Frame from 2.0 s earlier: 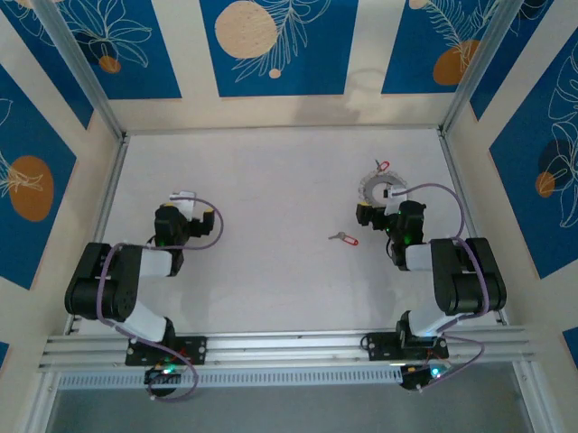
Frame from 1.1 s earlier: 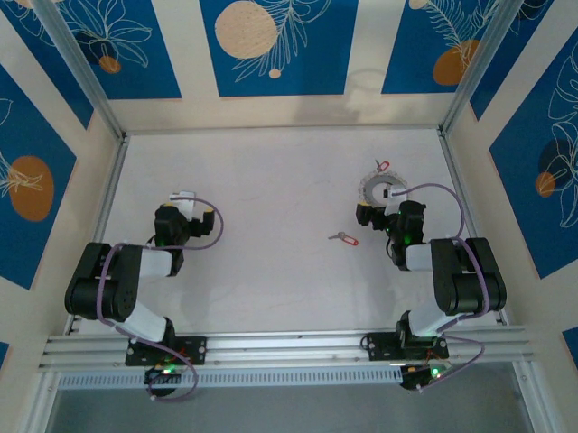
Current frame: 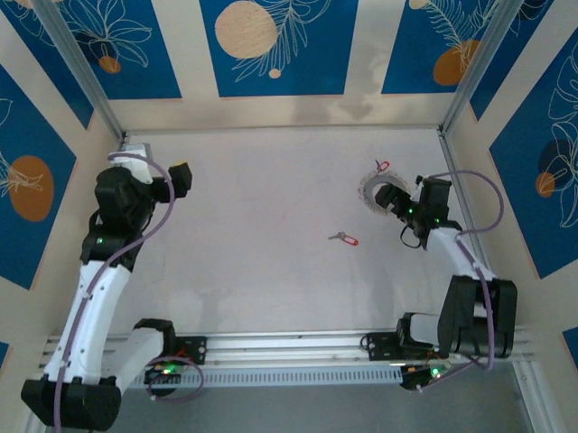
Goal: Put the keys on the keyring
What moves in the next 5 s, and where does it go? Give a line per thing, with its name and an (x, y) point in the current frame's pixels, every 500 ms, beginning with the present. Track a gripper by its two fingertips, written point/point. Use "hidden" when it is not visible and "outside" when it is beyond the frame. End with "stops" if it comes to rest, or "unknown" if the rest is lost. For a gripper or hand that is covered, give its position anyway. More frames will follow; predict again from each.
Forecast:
robot's left gripper: (146, 169)/(183, 165) (174, 193)/(204, 187) stops
robot's right gripper: (383, 194)/(406, 208) (382, 203)/(388, 207) (381, 210)/(384, 212) (381, 208)/(384, 210) (383, 208)/(387, 210) (384, 204)/(386, 205) (382, 206)/(385, 208) (382, 206)/(386, 209) (380, 208)/(385, 211) (378, 208)/(380, 210) (376, 206)/(378, 208)

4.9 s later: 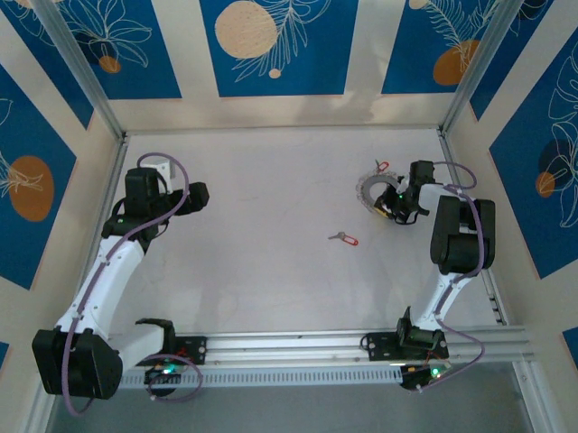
robot's right gripper: (376, 207)/(378, 209) (375, 204)/(377, 206) (374, 205)/(376, 207) (371, 203)/(374, 206) (367, 204)/(370, 207) (363, 211)/(367, 216) (368, 205)/(371, 211) (368, 207)/(370, 212) (369, 201)/(371, 205) stops

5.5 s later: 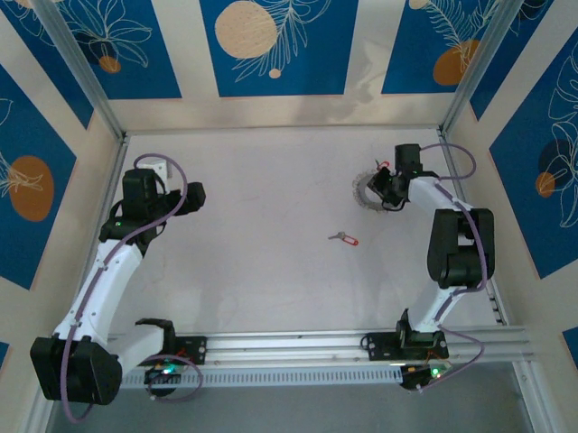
robot's right gripper: (372, 186)/(377, 191) (372, 197)/(378, 200) (360, 191)/(365, 193) (362, 200)/(368, 203) (365, 200)/(372, 202) (363, 213)/(368, 219) (367, 204)/(369, 210) (370, 202)/(371, 209) (369, 203)/(371, 208) (372, 206)/(372, 206) (374, 188)/(374, 189)

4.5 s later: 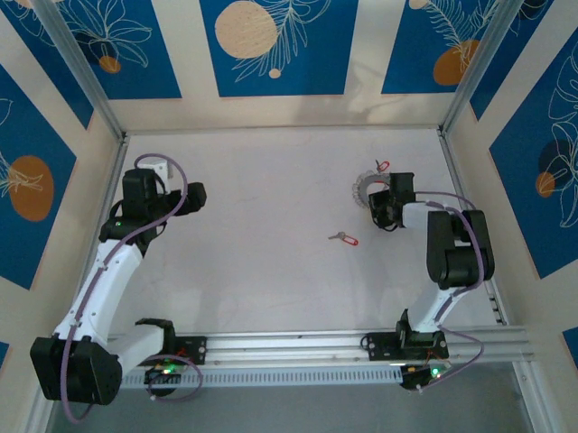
metal keyring disc with red-tagged keys: (377, 189) (376, 184) (339, 217) (313, 242) (303, 257) (292, 271) (288, 274) (287, 269) stops
robot's left gripper: (167, 195)/(199, 189) (173, 191)/(204, 187) (217, 182)/(238, 194) (260, 215)/(263, 246) (277, 236)/(277, 249) (284, 243)/(284, 257) (284, 248)/(284, 260) (285, 253)/(285, 257) (284, 250)/(284, 250) (281, 240)/(283, 257) (286, 250)/(286, 255)
robot's right gripper: (372, 206)/(372, 206) (374, 189)/(375, 189) (343, 191)/(344, 191) (320, 214)/(321, 213) (297, 241)/(297, 240) (291, 250)/(291, 249) (287, 254)/(287, 253) stops

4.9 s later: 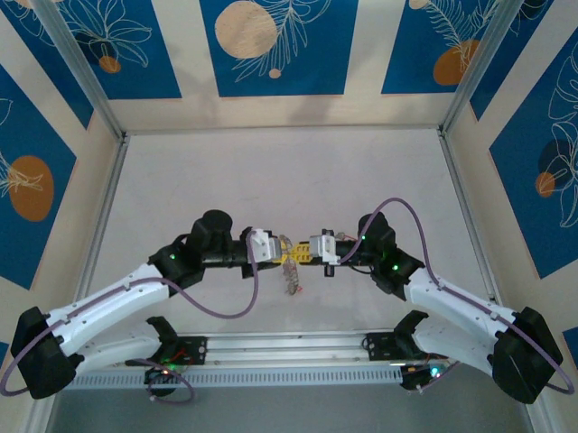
robot's left gripper: (285, 248)/(286, 254) (287, 252)/(288, 257) (287, 257)/(287, 257) (284, 258)/(284, 258) (284, 258)/(284, 258) (284, 256)/(284, 266) (284, 257)/(284, 265) (285, 259)/(285, 259) (282, 258)/(282, 258) (282, 258)/(282, 258) (276, 248)/(277, 259)

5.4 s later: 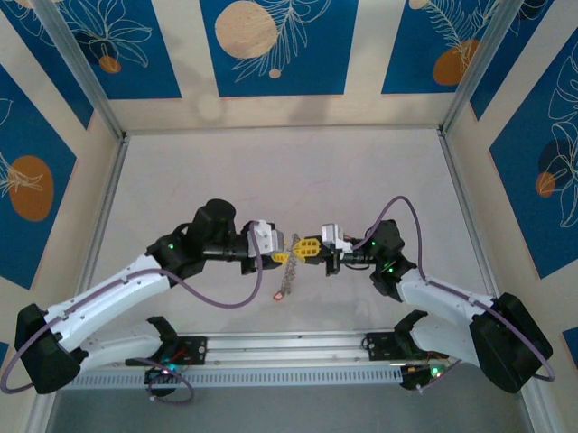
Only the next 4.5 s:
metal keyring disc with red-tagged keys: (290, 266) (293, 266) (285, 267) (278, 268) (278, 267) (280, 266) (280, 267) (281, 269) (281, 271) (283, 265)
robot's left gripper: (286, 244)/(287, 255) (287, 245)/(288, 253) (288, 253)/(288, 253) (280, 252)/(280, 252) (278, 254)/(278, 254) (272, 253)/(272, 263) (276, 251)/(276, 261) (278, 256)/(278, 263) (279, 263)/(279, 263) (282, 252)/(282, 252)
robot's right gripper: (293, 249)/(293, 249) (292, 253)/(292, 252) (291, 254)/(291, 253) (286, 261)/(286, 248) (280, 256)/(280, 250) (280, 254)/(280, 253) (279, 256)/(279, 255) (280, 258)/(280, 258) (283, 266)/(283, 252) (303, 243)/(317, 220)

